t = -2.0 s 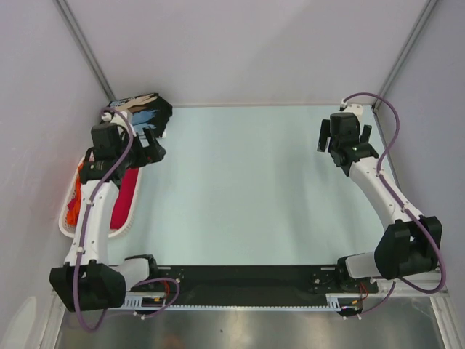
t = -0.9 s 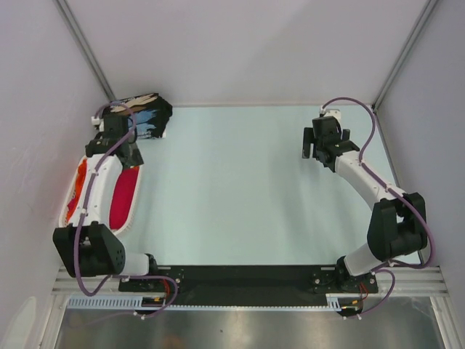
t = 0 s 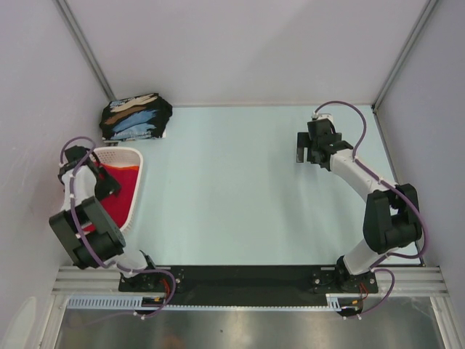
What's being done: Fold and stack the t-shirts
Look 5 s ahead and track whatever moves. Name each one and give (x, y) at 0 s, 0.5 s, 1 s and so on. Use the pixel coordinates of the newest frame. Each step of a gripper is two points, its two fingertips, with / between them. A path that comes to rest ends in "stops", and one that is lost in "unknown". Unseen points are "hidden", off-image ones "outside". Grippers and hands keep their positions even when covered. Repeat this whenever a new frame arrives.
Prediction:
crimson t-shirt: (109, 195) (109, 195) (111, 193) (147, 171) (192, 140) (192, 145) (178, 136) (222, 160) (247, 174) stops
robot's left gripper: (94, 213)/(115, 196) (98, 211)/(111, 200) (104, 189)/(104, 188) (137, 164)/(138, 163) (231, 133)/(231, 133) (296, 135)/(297, 135) (173, 110)/(174, 110) (252, 157)/(271, 155) (243, 166)/(262, 165) (216, 172)/(223, 171) (202, 176)/(221, 172)
robot's right gripper: (304, 157)/(328, 158) (301, 157)/(325, 157) (300, 158)/(324, 158) (299, 164)/(323, 164) (310, 167)/(335, 169) (327, 169)/(353, 174) (330, 170)/(355, 175) (333, 170)/(358, 176) (327, 151)/(352, 158) (305, 155)/(328, 159) (277, 160)/(292, 164)

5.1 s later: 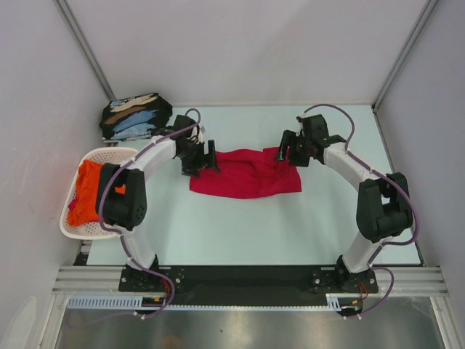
crimson t-shirt: (248, 174) (248, 174) (248, 174) (248, 174) (248, 174) (248, 174) (248, 174) (248, 174) (248, 174) (253, 175) (264, 177)
robot's right gripper: (274, 160)/(288, 163) (279, 169)/(279, 169) (281, 167)/(281, 167) (269, 167)/(278, 169) (264, 177)/(274, 179) (263, 177)/(272, 179) (262, 192)/(272, 191) (257, 195)/(267, 190) (273, 178)/(273, 178) (348, 170)/(348, 170) (328, 167)/(345, 168)

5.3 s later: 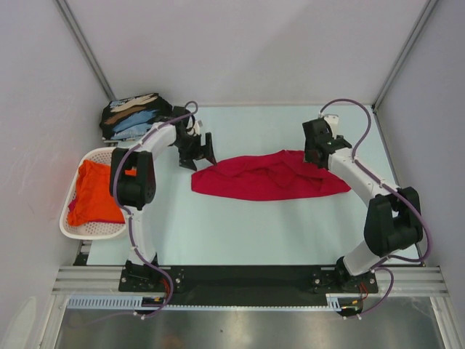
crimson t-shirt: (270, 178) (270, 178) (268, 177) (264, 174) stops
robot's left gripper: (198, 169)/(216, 164) (228, 160)/(247, 159) (221, 163)/(239, 161) (217, 169)/(236, 167) (213, 166)/(233, 164) (217, 165)/(236, 162) (213, 162)/(233, 160) stops
robot's right gripper: (314, 158)/(332, 161) (286, 168)/(302, 168) (279, 154)/(279, 154) (248, 119)/(249, 119) (245, 118)/(265, 112) (282, 129)/(298, 129) (268, 159)/(281, 158) (268, 167)/(281, 165) (271, 161)/(286, 158) (270, 165)/(284, 163) (266, 182)/(279, 178)

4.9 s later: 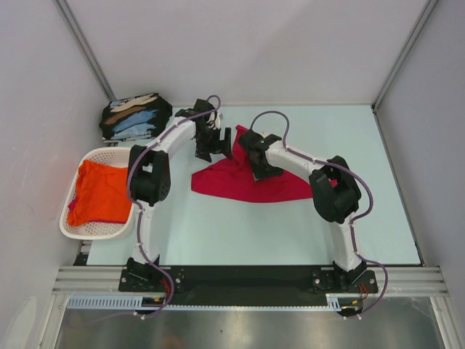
crimson t-shirt: (261, 174) (261, 174) (261, 174) (261, 174) (261, 173) (260, 171) (265, 165) (284, 146) (314, 191) (335, 250) (323, 250)
robot's left gripper: (212, 161)/(231, 159) (211, 161)/(230, 159) (211, 158)/(231, 155) (221, 145)/(238, 139) (233, 136)/(246, 125) (243, 127)/(243, 127) (196, 82)/(196, 82) (153, 64)/(153, 64) (91, 123)/(91, 123) (175, 113)/(193, 103) (227, 201)/(247, 202)
robot's right gripper: (265, 179)/(278, 175) (274, 180)/(279, 178) (279, 176)/(279, 176) (286, 162)/(286, 162) (291, 167)/(291, 167) (297, 165)/(297, 165) (316, 133)/(316, 133) (373, 111)/(373, 111) (436, 151)/(436, 151) (385, 143)/(385, 143) (363, 150)/(363, 150)

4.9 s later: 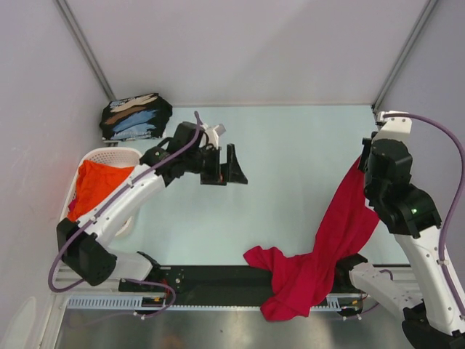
crimson t-shirt: (324, 250) (320, 249) (312, 210) (308, 181) (310, 180) (310, 180) (306, 179) (297, 170) (294, 167) stops
robot's left gripper: (226, 182)/(246, 180) (223, 223)/(245, 228) (226, 209)/(249, 214) (234, 200)/(257, 205) (268, 196)/(287, 199) (274, 215)/(289, 218) (274, 209)/(274, 209) (229, 175)/(235, 175) (233, 170)/(249, 169) (239, 178)/(249, 177) (244, 177)/(245, 177)
robot's right gripper: (373, 147)/(373, 147) (340, 146)/(340, 146) (327, 99)/(327, 99) (346, 76)/(348, 76) (351, 100)/(369, 104) (368, 112)/(388, 117) (364, 114)/(384, 119) (355, 116)/(375, 120) (349, 118)/(369, 121) stops

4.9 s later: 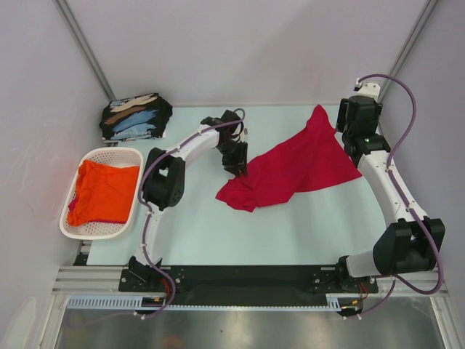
crimson t-shirt: (294, 167) (294, 167) (294, 167) (294, 167) (294, 167) (294, 167) (281, 158) (274, 154) stops
robot's left gripper: (241, 176)/(247, 176) (243, 177)/(243, 177) (225, 169)/(241, 168) (236, 172)/(246, 171) (240, 174)/(251, 173) (245, 173)/(249, 172) (234, 159)/(234, 159) (215, 129)/(215, 129) (189, 139)/(208, 134) (197, 147)/(215, 141) (213, 141)/(213, 141)
robot's right gripper: (347, 120)/(366, 123) (347, 120)/(366, 123) (347, 120)/(366, 123) (347, 120)/(366, 123) (348, 121)/(367, 123) (348, 121)/(367, 124) (348, 122)/(366, 124) (342, 127)/(360, 128) (345, 133)/(364, 136) (336, 137)/(352, 141) (323, 120)/(338, 123)

